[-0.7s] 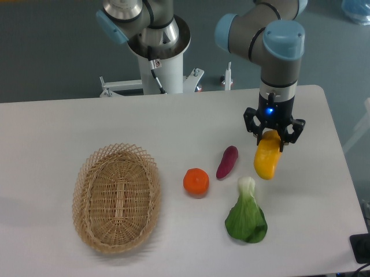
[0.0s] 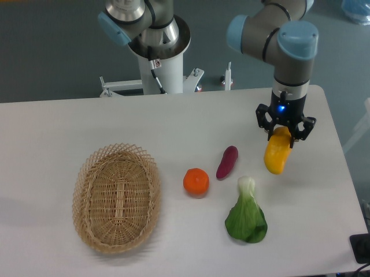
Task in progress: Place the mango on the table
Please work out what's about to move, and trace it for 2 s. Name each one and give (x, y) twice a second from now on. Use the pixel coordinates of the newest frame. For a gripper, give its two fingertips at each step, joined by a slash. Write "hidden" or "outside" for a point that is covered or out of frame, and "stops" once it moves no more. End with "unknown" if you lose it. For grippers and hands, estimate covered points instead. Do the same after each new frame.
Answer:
yellow mango: (277, 150) (282, 157) (286, 163) stops
gripper: (290, 144)/(274, 139) (299, 155)/(284, 148) (298, 158)/(282, 151) (306, 159)/(278, 147) (325, 152)/(294, 140)

